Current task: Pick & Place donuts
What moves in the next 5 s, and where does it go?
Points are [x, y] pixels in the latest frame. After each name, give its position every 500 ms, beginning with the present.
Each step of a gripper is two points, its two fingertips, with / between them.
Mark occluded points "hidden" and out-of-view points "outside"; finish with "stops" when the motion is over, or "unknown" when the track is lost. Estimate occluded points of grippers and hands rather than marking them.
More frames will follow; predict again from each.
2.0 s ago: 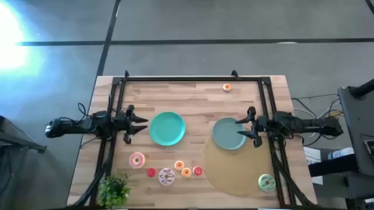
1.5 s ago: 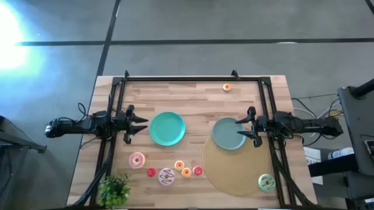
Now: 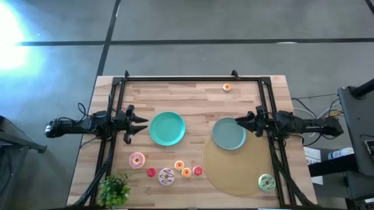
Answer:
large green donut: [267, 183] [267, 183] [267, 183] [267, 183] hidden hidden hidden hidden [241, 147] [234, 134] [234, 137]
robot's right gripper: [237, 122]/[235, 119] [239, 115]/[236, 115] [234, 144]/[234, 143] [256, 167]/[255, 159] [265, 181]/[261, 172] [271, 180]/[265, 168] [267, 181]/[263, 171] [263, 178]/[262, 173] [239, 140]/[240, 139] [237, 134]/[237, 133] [239, 136]/[241, 130]

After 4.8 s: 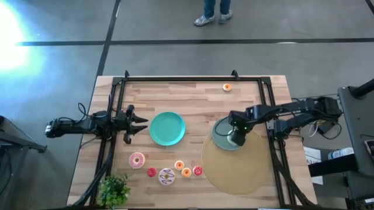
small orange and blue donut: [227, 88] hidden hidden hidden [227, 88] [226, 87] [222, 87] [209, 90] [194, 112] [183, 87] [179, 77]
robot's left gripper: [148, 122]/[148, 126] [148, 122]/[148, 126] [148, 122]/[148, 126] [148, 122]/[148, 126] [148, 122]/[148, 126] [148, 122]/[148, 126] [148, 122]/[148, 126] [148, 122]/[148, 126] [148, 121]/[148, 126] [137, 103]/[134, 103] [128, 90]/[126, 88]
robot's right gripper: [236, 136]/[238, 133] [230, 130]/[233, 122] [228, 99]/[235, 97] [229, 90]/[236, 88] [228, 86]/[234, 85] [227, 88]/[233, 87] [228, 86]/[229, 85] [206, 92]/[206, 92] [196, 118]/[196, 118] [183, 82]/[184, 82] [184, 69]/[184, 69]

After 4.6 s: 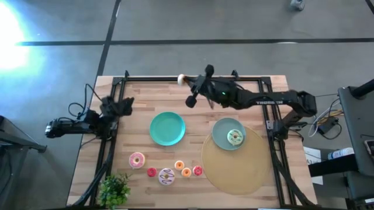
small orange and blue donut: [181, 80] [178, 76] [175, 73] [172, 69] [173, 69] [174, 70] [174, 70] [175, 68] [174, 67] [170, 82] [165, 117]
robot's left gripper: [134, 99]/[132, 99] [132, 91]/[129, 90] [149, 87]/[147, 85] [170, 74]/[168, 72] [168, 71]/[164, 69] [175, 71]/[171, 69] [174, 69]/[170, 68] [174, 68]/[174, 68] [169, 64]/[169, 64] [167, 88]/[167, 88] [163, 124]/[163, 124]
robot's right gripper: [183, 77]/[183, 77] [182, 68]/[182, 68] [174, 68]/[174, 67] [174, 65]/[174, 65] [176, 64]/[176, 64] [175, 66]/[175, 66] [174, 66]/[175, 66] [173, 67]/[174, 66] [175, 63]/[180, 56] [183, 75]/[186, 68] [188, 73]/[192, 67]

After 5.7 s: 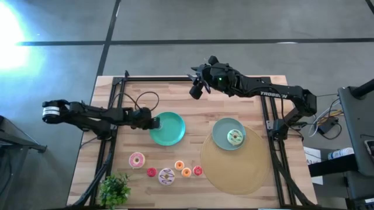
small red donut: [198, 170] [198, 170] [198, 170] [198, 170] [198, 170] [198, 170] [197, 170] [196, 171] [195, 171] [185, 149] [180, 138]
robot's left gripper: [157, 125]/[157, 125] [153, 123]/[156, 123] [148, 136]/[150, 138] [142, 150]/[144, 153] [144, 147]/[146, 151] [148, 143]/[150, 146] [150, 143]/[152, 146] [150, 143]/[152, 146] [152, 143]/[154, 146] [166, 139]/[167, 144] [172, 134]/[172, 137]
robot's right gripper: [188, 74]/[192, 69] [189, 75]/[192, 70] [190, 78]/[193, 73] [191, 97]/[193, 93] [205, 133]/[207, 129] [202, 163]/[203, 160] [197, 170]/[197, 166] [195, 172]/[195, 168] [196, 170]/[196, 170] [182, 145]/[182, 145] [181, 137]/[181, 137]

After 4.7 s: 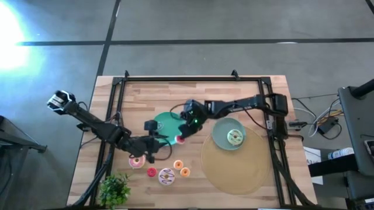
small red donut: [180, 139] [180, 136] [178, 135] [177, 133] [175, 131] hidden hidden [159, 143] stops
small red donut: [152, 172] [152, 172] [152, 172] [152, 172] [152, 172] [152, 172] [152, 172] [152, 171] [152, 169] [153, 166] [158, 142]
robot's left gripper: [168, 137]/[168, 142] [175, 134]/[174, 138] [179, 134]/[178, 138] [179, 134]/[179, 135] [172, 132]/[172, 132] [161, 134]/[161, 134] [161, 135]/[162, 139] [157, 141]/[158, 145] [153, 169]/[151, 174] [154, 169]/[153, 173] [160, 139]/[160, 139]
robot's right gripper: [180, 139]/[180, 139] [181, 136]/[181, 136] [180, 134]/[180, 134] [179, 134]/[180, 134] [178, 123]/[182, 122] [183, 114]/[187, 112] [183, 115]/[188, 113] [184, 116]/[188, 114] [188, 119]/[192, 116] stops

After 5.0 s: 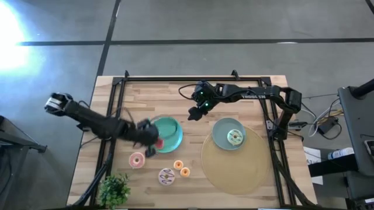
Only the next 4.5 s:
small red donut: [158, 142] [164, 131] [166, 126] stops
small orange donut: [185, 172] [185, 172] [185, 172] [185, 172] [185, 172] [185, 172] hidden hidden [182, 106] [178, 99]
robot's left gripper: [160, 139]/[160, 139] [164, 124]/[165, 127] [157, 130]/[158, 134] [154, 143]/[155, 148] [156, 146]/[157, 151] [156, 146]/[157, 151] [156, 146]/[157, 151] [159, 139]/[161, 144] [167, 118]/[170, 123] [171, 101]/[174, 105]
robot's right gripper: [188, 119]/[193, 117] [189, 122]/[192, 119] [193, 142]/[194, 136] [193, 167]/[191, 158] [190, 177]/[185, 170] [188, 180]/[184, 174] [186, 169]/[186, 167] [184, 142]/[184, 142] [182, 104]/[182, 104] [177, 97]/[177, 97]

